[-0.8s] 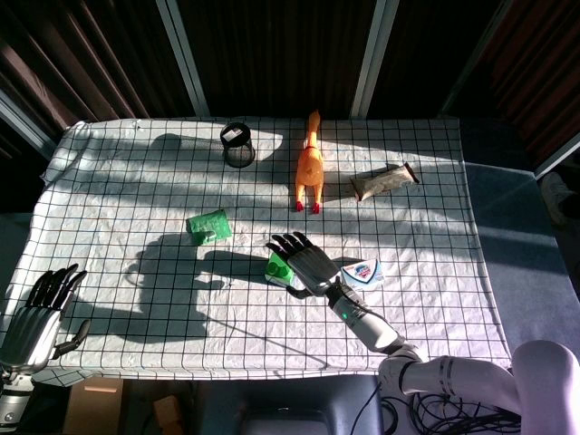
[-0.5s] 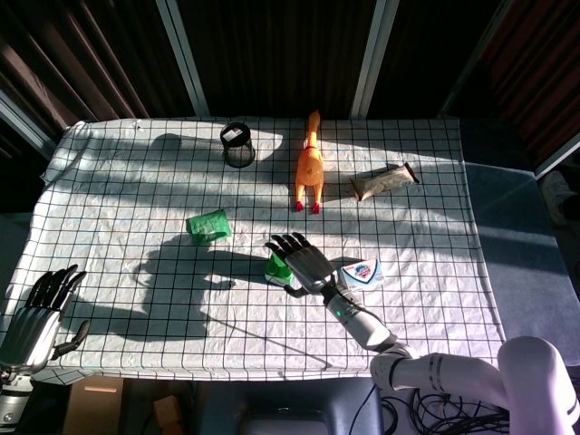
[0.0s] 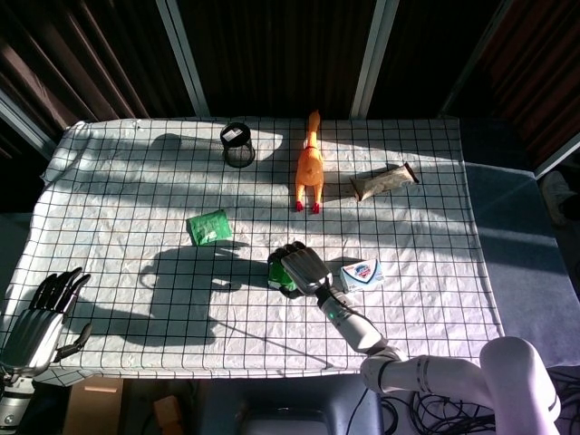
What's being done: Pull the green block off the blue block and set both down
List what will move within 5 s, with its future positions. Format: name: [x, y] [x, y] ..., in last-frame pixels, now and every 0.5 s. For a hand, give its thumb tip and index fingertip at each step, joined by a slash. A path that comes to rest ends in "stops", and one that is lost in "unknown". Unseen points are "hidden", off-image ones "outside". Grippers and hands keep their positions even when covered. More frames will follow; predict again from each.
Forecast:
green block: [282, 271] [282, 270] [284, 256] [278, 247] [255, 252] [236, 254] [225, 252] [218, 253] [212, 255] [207, 253] [210, 249]
blue block: [281, 276] [280, 275] [274, 261] [265, 253] [241, 259] [223, 261] [213, 259] [206, 261] [199, 262] [192, 259] [184, 253]
left hand: [90, 324]/[89, 275] [89, 325]/[87, 275] [97, 321]/[93, 270] [122, 309]/[126, 265] [164, 299]/[179, 271] [190, 290]/[209, 271] [193, 283]/[205, 266] [194, 280]/[202, 262] [194, 279]/[197, 250] [187, 277]/[192, 241] [179, 271]/[185, 233]
right hand: [280, 289]/[269, 258] [279, 285]/[268, 256] [276, 273]/[267, 242] [271, 263]/[263, 230] [252, 272]/[238, 235] [235, 274]/[219, 237] [223, 271]/[209, 235] [217, 273]/[203, 235] [210, 274]/[197, 236] [203, 273]/[193, 234] [204, 268]/[196, 230]

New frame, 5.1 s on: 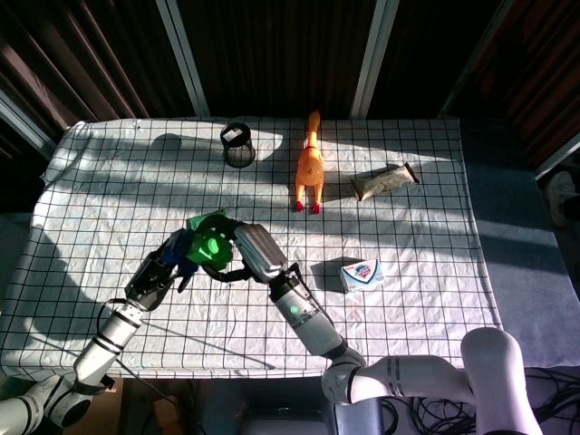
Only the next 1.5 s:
green block: [210, 248] [248, 225] [307, 234] [308, 258]
blue block: [183, 252] [151, 246] [145, 266] [166, 279]
left hand: [177, 270]/[184, 232] [148, 264]/[145, 227] [141, 284]/[136, 249] [164, 295]/[157, 263]
right hand: [204, 267]/[197, 229] [240, 240]/[236, 205] [301, 247]/[296, 217] [302, 270]/[295, 243]

